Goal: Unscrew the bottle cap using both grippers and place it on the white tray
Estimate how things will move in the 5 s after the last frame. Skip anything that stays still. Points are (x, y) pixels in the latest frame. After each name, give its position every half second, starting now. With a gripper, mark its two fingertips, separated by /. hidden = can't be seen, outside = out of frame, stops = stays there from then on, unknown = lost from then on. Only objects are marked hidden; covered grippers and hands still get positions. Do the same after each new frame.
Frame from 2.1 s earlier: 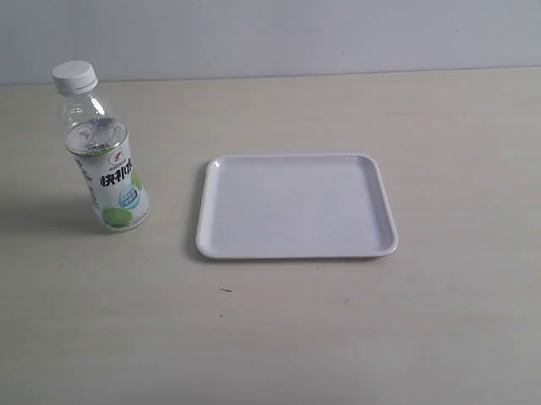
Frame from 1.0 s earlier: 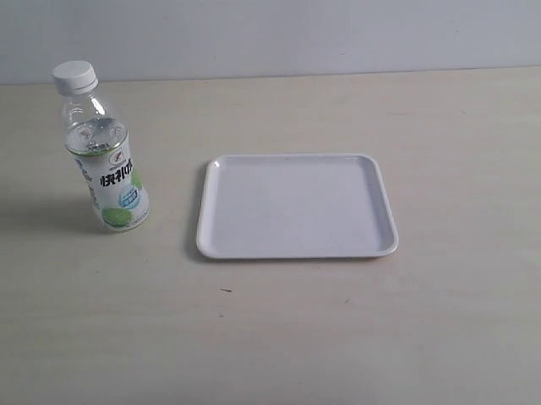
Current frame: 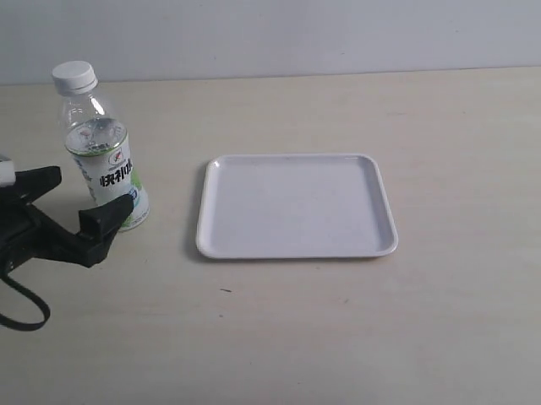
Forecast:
clear plastic bottle with lime label: (105, 157) (105, 157) (110, 154) (121, 149) (132, 154) (140, 160) (145, 166) (148, 169) (150, 172) stops
white bottle cap: (74, 77) (74, 77) (80, 72) (97, 64) (116, 70) (132, 81) (143, 89) (147, 95) (151, 103) stops
robot's left gripper: (66, 165)/(135, 195) (101, 151)/(162, 168) (118, 146)/(153, 156) (138, 136)/(171, 155) (150, 141)/(180, 167) (159, 146)/(187, 176) (165, 149)/(192, 181) (165, 155)/(191, 187) (168, 157)/(193, 191) stops
robot's right gripper: outside outside outside outside outside outside outside (234, 87)/(236, 87) (127, 93)/(177, 74) (128, 107)/(175, 87) (127, 103)/(173, 83)

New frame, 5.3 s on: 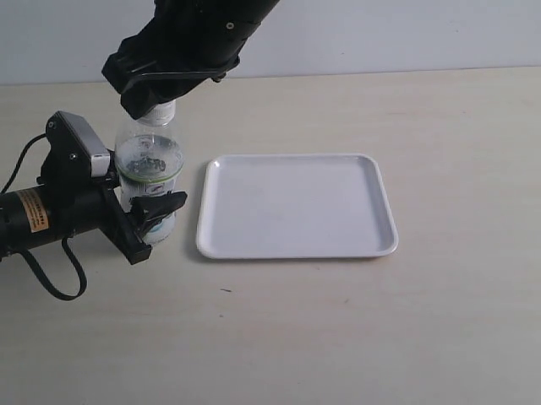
white bottle cap: (153, 105) (151, 102) (149, 98) (149, 94) (156, 89) (162, 87) (165, 91) (166, 91) (165, 93) (161, 96) (158, 100)
robot's right gripper: (127, 108)/(173, 88) (132, 107)/(167, 92) (133, 106)/(160, 82) (141, 105)/(144, 70) (123, 102)/(133, 37) (151, 85)/(212, 57) (138, 93)/(200, 75) (139, 96)/(194, 81) (140, 92)/(180, 82) (137, 104)/(167, 82) (146, 120)/(159, 85)

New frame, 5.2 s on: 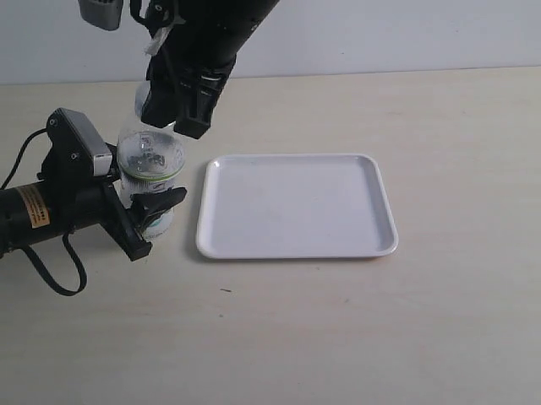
robot's right gripper: (149, 123)/(154, 85) (165, 128)/(141, 87) (178, 125)/(142, 88) (182, 129)/(138, 83) (174, 136)/(132, 70) (102, 103)/(127, 45) (122, 96)/(179, 69) (127, 105)/(181, 79) (127, 98)/(176, 74) (133, 105)/(174, 84) (139, 106)/(171, 87)

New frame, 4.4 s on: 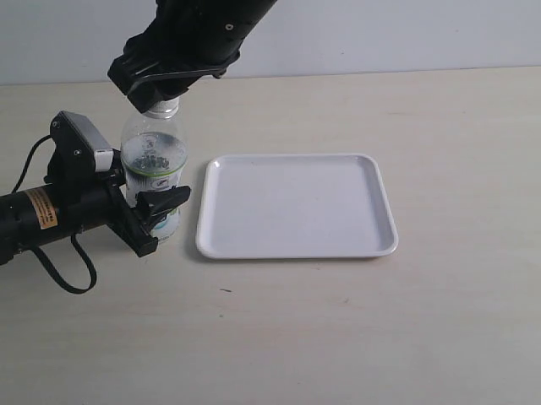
white bottle cap: (157, 99) (157, 99) (152, 96) (141, 88) (144, 92) (148, 95) (150, 97) (151, 98) (151, 99) (151, 98) (149, 94)
robot's right gripper: (132, 103)/(174, 82) (138, 105)/(172, 88) (145, 113)/(160, 80) (139, 90)/(138, 88) (146, 103)/(131, 77) (111, 88)/(156, 57) (118, 103)/(166, 76) (121, 98)/(165, 73) (130, 110)/(169, 86) (135, 110)/(164, 88) (145, 117)/(153, 80)

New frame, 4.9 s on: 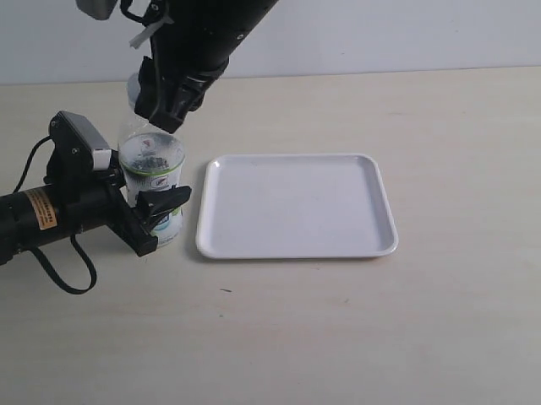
clear plastic bottle with lime label: (152, 172) (151, 171) (149, 164) (145, 158) (143, 157) (143, 157) (144, 157) (145, 159) stops
white bottle cap: (149, 94) (149, 94) hidden hidden hidden hidden (314, 214) stops
robot's left gripper: (172, 157)/(197, 187) (172, 157)/(197, 188) (172, 156)/(197, 187) (163, 149)/(191, 175) (161, 150)/(189, 173) (161, 150)/(189, 173) (161, 151)/(190, 173) (163, 151)/(191, 174) (162, 149)/(196, 176) (142, 157)/(182, 192) (108, 185)/(135, 209)
robot's right gripper: (142, 116)/(156, 82) (160, 118)/(139, 77) (139, 49)/outside (292, 6)/outside (316, 136)/(347, 117) (299, 201)/(328, 189) (294, 226)/(323, 216) (286, 225)/(331, 208) (284, 159)/(333, 141) (294, 100)/(349, 82) (352, 76)/(401, 57)

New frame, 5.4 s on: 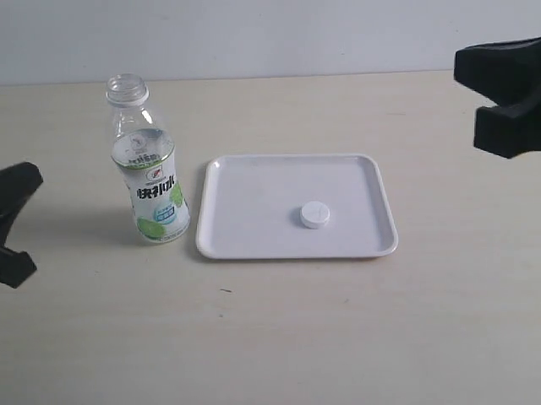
robot's left gripper: (42, 166)/(43, 167) outside outside outside outside outside outside stops
robot's right gripper: (447, 74)/(448, 73) (499, 79)/(499, 79) (494, 105)/(494, 105) (483, 135)/(484, 135) (485, 156)/(486, 156) (485, 156)/(486, 156) (485, 157)/(486, 156) (485, 157)/(486, 156) outside outside outside

